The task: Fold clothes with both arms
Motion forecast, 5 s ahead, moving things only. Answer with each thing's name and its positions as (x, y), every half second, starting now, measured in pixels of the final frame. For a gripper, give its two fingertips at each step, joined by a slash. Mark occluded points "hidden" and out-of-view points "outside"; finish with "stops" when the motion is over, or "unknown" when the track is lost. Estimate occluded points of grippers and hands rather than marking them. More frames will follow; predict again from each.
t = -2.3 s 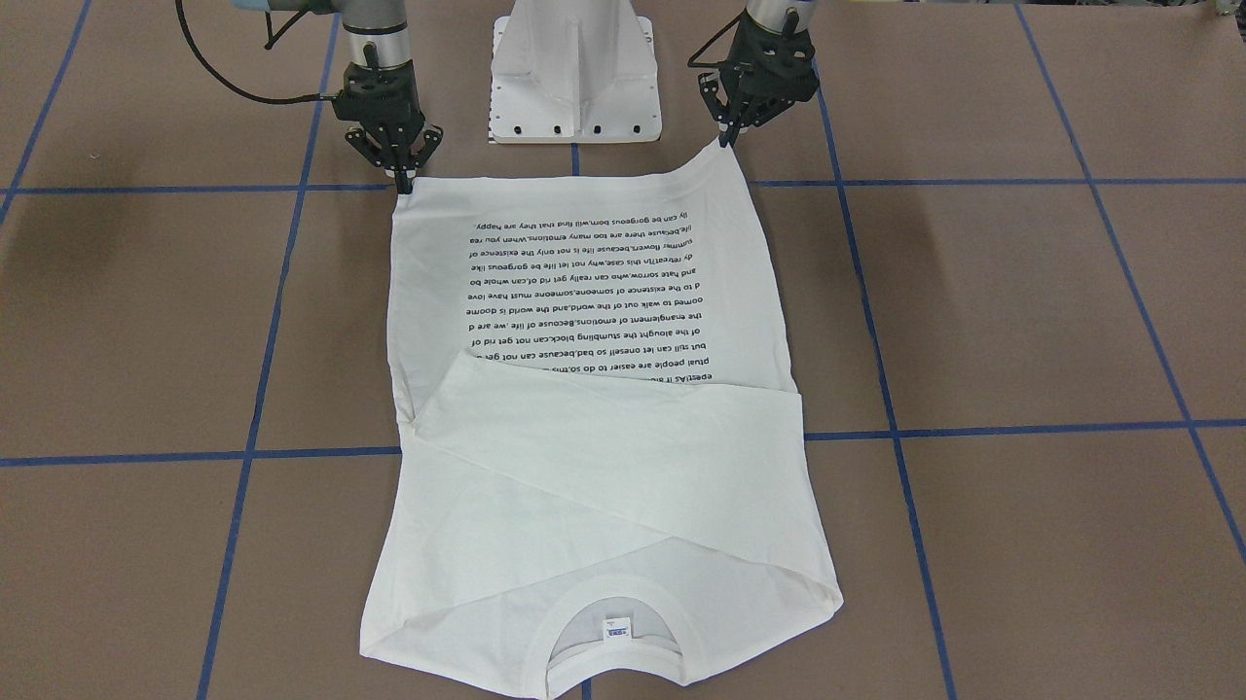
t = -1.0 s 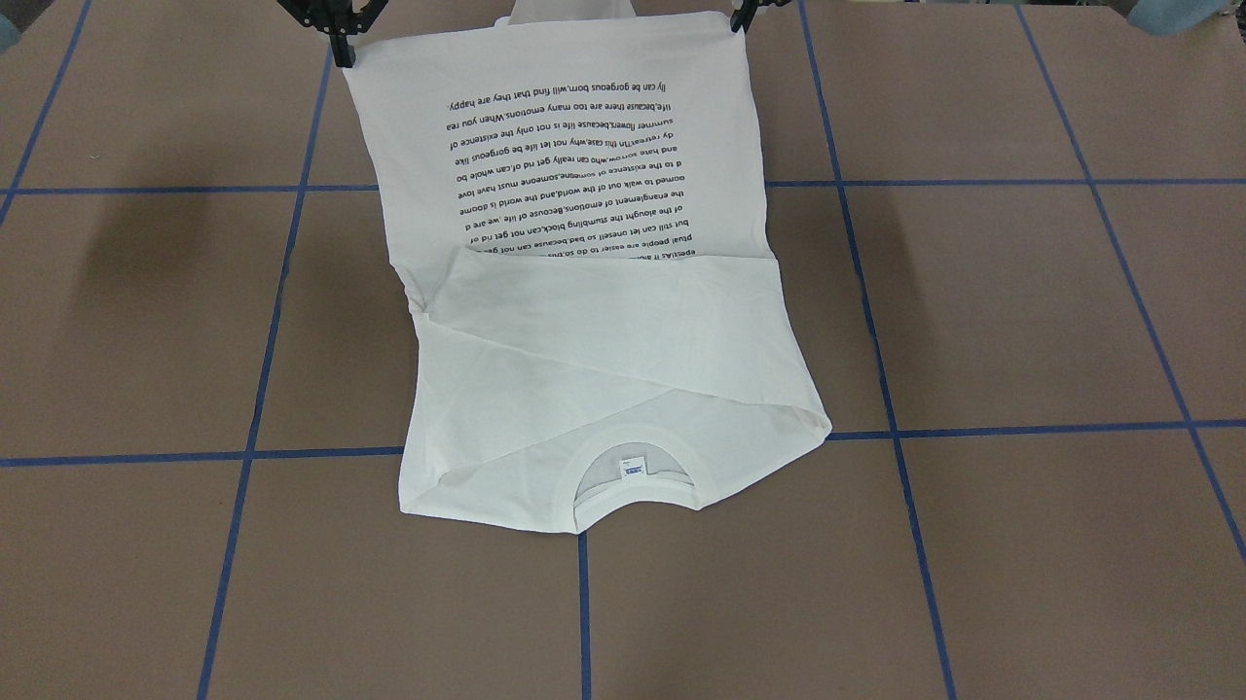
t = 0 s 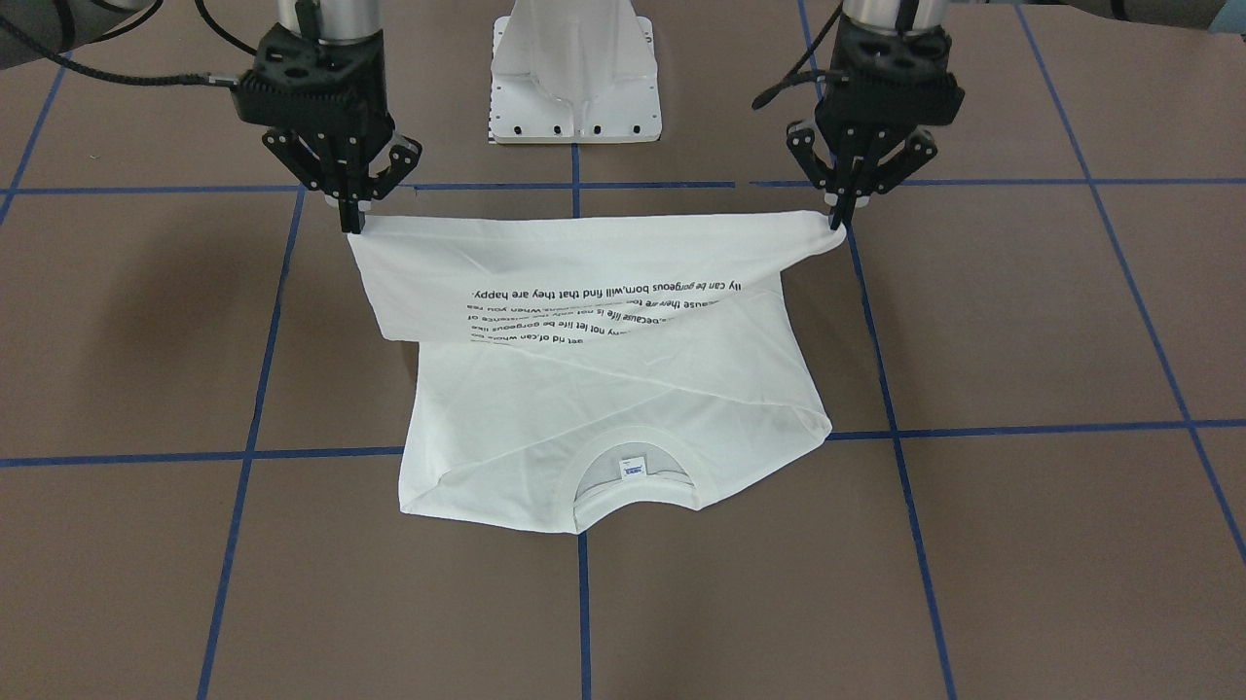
white T-shirt with black text: (602, 350) (604, 363) (605, 376) (607, 389) (607, 389) (607, 389) (608, 389) (609, 391) (611, 392) (657, 412) (708, 451)
robot's left gripper: (840, 288)/(838, 288) (833, 394)/(831, 394) (830, 431)/(822, 430) (852, 379)/(791, 363) (836, 301)/(769, 285) (787, 261)/(728, 252) (782, 259)/(727, 251) (774, 262)/(736, 257) (763, 265)/(761, 264) (861, 340)/(858, 340) (932, 504)/(929, 504)
robot's right gripper: (368, 275)/(365, 274) (389, 385)/(386, 385) (375, 445)/(371, 444) (396, 445)/(328, 441) (406, 438)/(314, 436) (414, 429)/(322, 428) (420, 418)/(328, 419) (420, 417)/(328, 418) (424, 413)/(333, 413) (431, 407)/(340, 409) (439, 402)/(350, 404)

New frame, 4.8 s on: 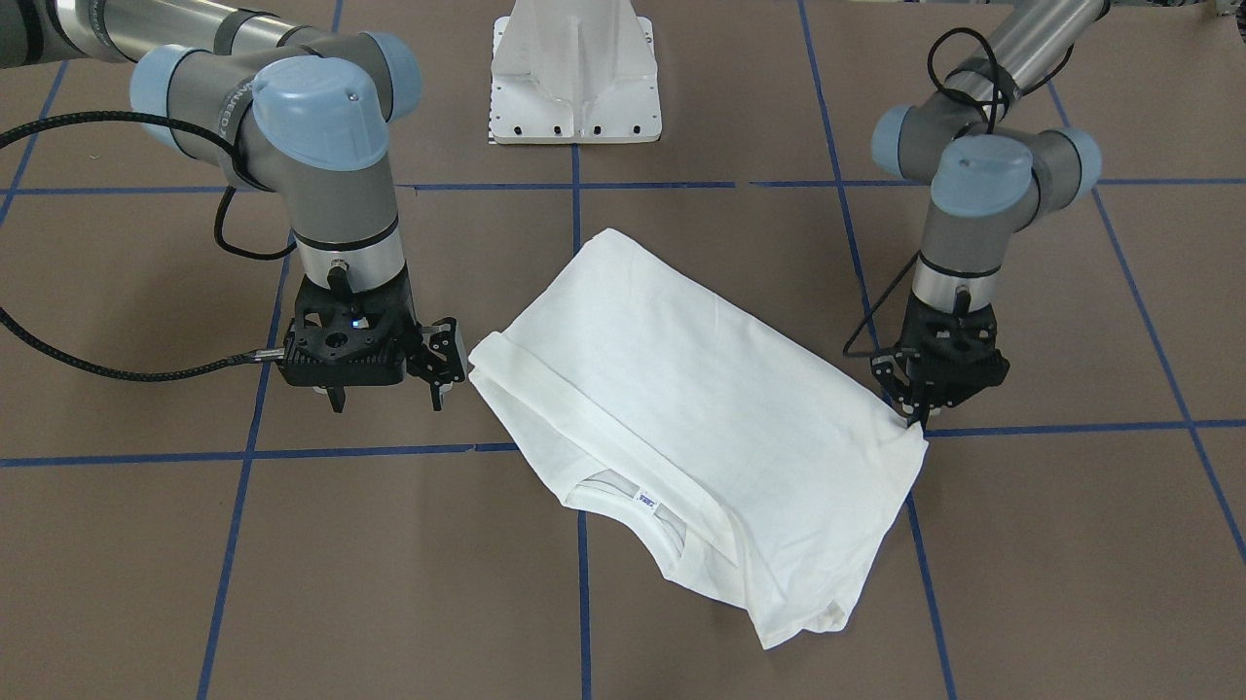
white T-shirt with black text: (703, 432) (715, 473) (722, 500) (722, 500) (722, 500) (722, 500) (722, 500) (722, 500) (713, 497) (688, 488) (662, 479)
robot's left gripper: (916, 425)/(913, 424) (925, 586)/(921, 586) (941, 588)/(896, 576) (979, 531)/(895, 507) stops
robot's right gripper: (435, 404)/(345, 406) (451, 394)/(363, 396) (524, 364)/(444, 357) (598, 386)/(534, 371) (582, 404)/(538, 391) (567, 408)/(540, 401) (565, 407)/(542, 401) (564, 404)/(545, 400) (561, 404)/(543, 400) (553, 402)/(550, 402) (522, 366)/(519, 365)

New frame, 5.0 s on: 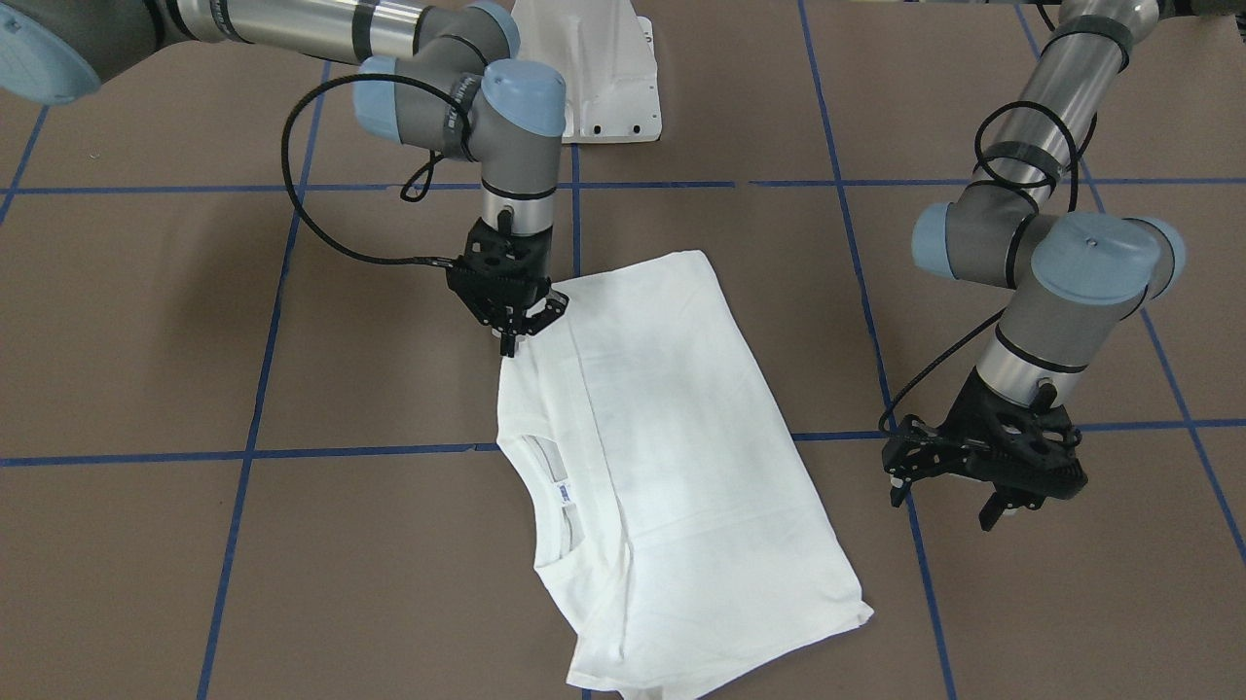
white T-shirt with black text: (660, 478) (637, 458) (615, 437) (592, 416) stops
robot's right gripper: (514, 358)/(511, 358) (475, 284)/(472, 283) (485, 270)/(468, 267) (519, 322)/(449, 308) (556, 436)/(485, 410) (551, 495)/(482, 467) (523, 488)/(456, 465) (468, 496)/(398, 484) (409, 511)/(330, 510) (513, 443)/(436, 433) (556, 366)/(488, 349)

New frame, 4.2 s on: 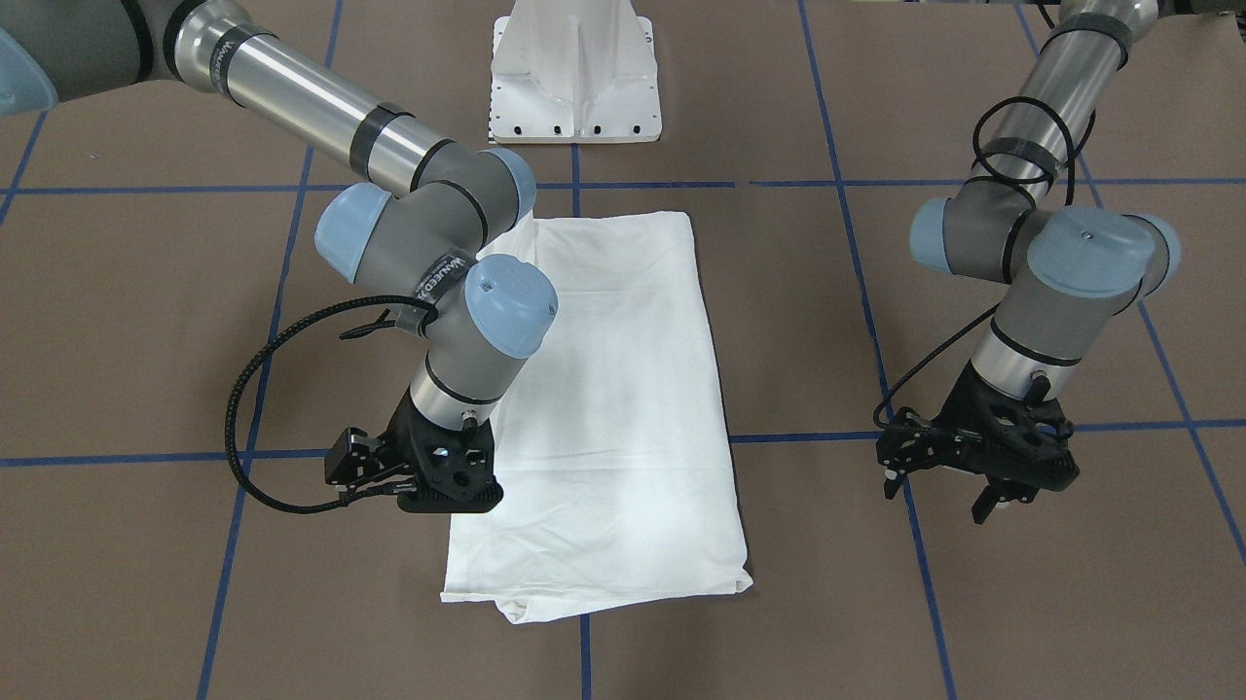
robot's left gripper: (972, 517)/(891, 493) (971, 516)/(890, 493) (971, 516)/(890, 493) (976, 511)/(896, 488) (978, 509)/(897, 486) (975, 504)/(894, 480) (915, 424)/(841, 401) (809, 283)/(747, 265) (734, 228)/(679, 221) (701, 229)/(658, 226) (700, 229)/(657, 228)
robot's right gripper: (449, 489)/(369, 485) (544, 408)/(472, 393) (555, 336)/(490, 318) (537, 310)/(476, 291) (472, 283)/(411, 262) (421, 261)/(354, 243) (434, 232)/(359, 231) (389, 219)/(323, 229) (367, 221)/(307, 229) (388, 230)/(329, 231) (405, 227)/(346, 228)

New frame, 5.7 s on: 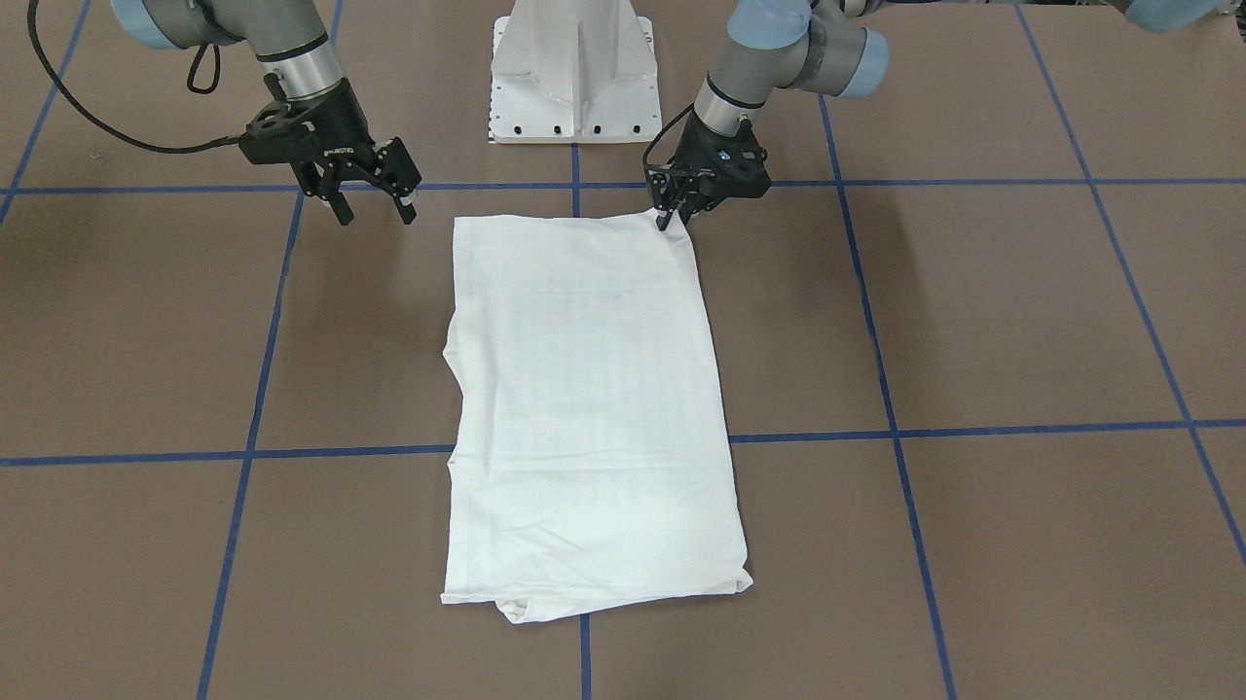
white T-shirt with black text: (592, 416) (592, 416) (592, 416) (592, 416) (592, 416) (592, 416) (592, 416) (592, 412) (592, 392) (591, 367) (590, 337)
robot's left gripper: (681, 228)/(658, 227) (673, 228)/(665, 228) (667, 225)/(666, 225) (665, 223)/(664, 223) (665, 222)/(664, 222) (665, 221)/(663, 221) (666, 222)/(664, 221) (665, 220)/(664, 220) (663, 172)/(661, 172) (670, 93)/(669, 93) (685, 182)/(684, 182)
robot's right gripper: (409, 224)/(351, 226) (422, 222)/(366, 222) (492, 220)/(445, 203) (513, 228)/(475, 206) (514, 236)/(484, 212) (517, 241)/(489, 218) (518, 239)/(495, 220) (512, 231)/(511, 231) (498, 178)/(498, 177) (485, 94)/(484, 93) (494, 195)/(493, 194)

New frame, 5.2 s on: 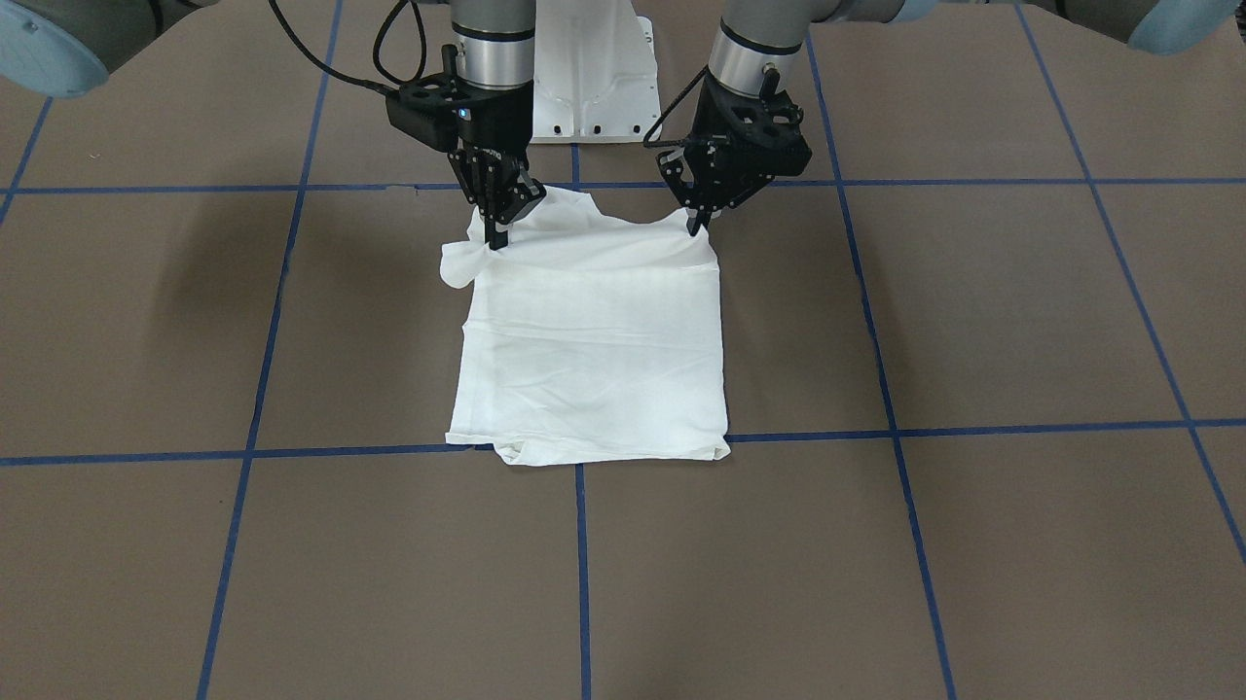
white T-shirt with black text: (590, 327) (594, 353) (599, 380) (608, 410) (613, 417) stops
robot's left gripper: (696, 228)/(694, 228) (702, 329)/(701, 329) (711, 386)/(709, 386) (735, 455)/(732, 455) (782, 493)/(736, 489) (928, 496)/(846, 468) (952, 475)/(869, 446) (958, 467)/(875, 438) (960, 463)/(878, 436) stops
robot's right gripper: (497, 241)/(496, 241) (507, 325)/(506, 325) (512, 364)/(511, 363) (517, 404)/(516, 403) (551, 445)/(512, 424) (624, 386)/(559, 355) (652, 322)/(587, 302) (646, 309)/(589, 293) (624, 304)/(602, 298) (601, 334)/(598, 333) (530, 412)/(527, 411)

